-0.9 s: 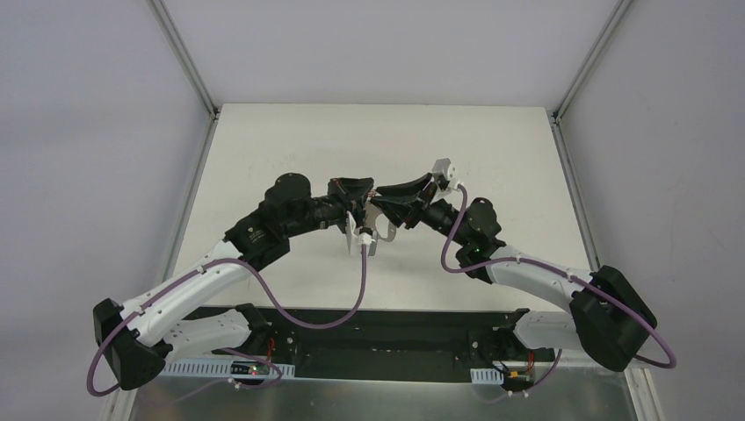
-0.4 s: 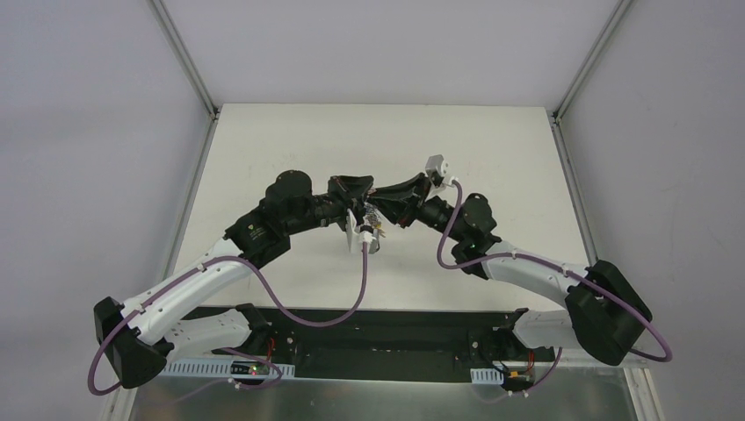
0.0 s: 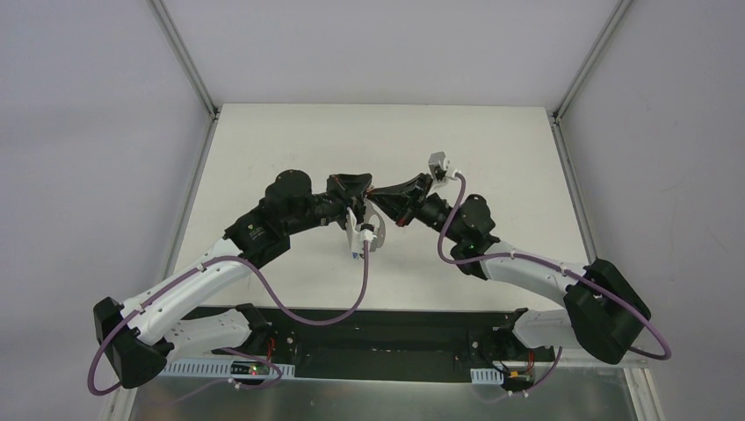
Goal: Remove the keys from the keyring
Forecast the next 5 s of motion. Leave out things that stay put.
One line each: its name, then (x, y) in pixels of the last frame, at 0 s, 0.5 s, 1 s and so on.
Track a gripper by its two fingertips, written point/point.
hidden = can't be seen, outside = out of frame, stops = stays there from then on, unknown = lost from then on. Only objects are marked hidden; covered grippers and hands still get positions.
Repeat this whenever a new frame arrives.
large metal keyring with tagged keys: (372, 226) (382, 216) (385, 220) (384, 223) (377, 228) (354, 235) (372, 224) (393, 215) (425, 223) (457, 231) (458, 228)
key with red tag: (369, 191) hidden (376, 192) (378, 196) (377, 199) (375, 198) (374, 196) hidden hidden (441, 188) (439, 187)
robot's left gripper: (374, 177)/(373, 179) (377, 175)/(377, 177) (379, 179)/(379, 181) (382, 183)/(382, 185) (382, 184)/(382, 186) (381, 183)/(381, 185) (379, 184)/(379, 186) (373, 179)/(374, 181) (396, 158)/(398, 159) (434, 165)/(442, 168) (355, 152)/(387, 153)
robot's right gripper: (367, 191)/(367, 190) (379, 186)/(379, 186) (386, 186)/(391, 190) (385, 199)/(395, 192) (374, 206)/(381, 197) (374, 202)/(374, 201) (383, 197)/(383, 196) (402, 189)/(402, 189) (470, 198)/(470, 198) (496, 201)/(496, 201) (466, 203)/(467, 203)

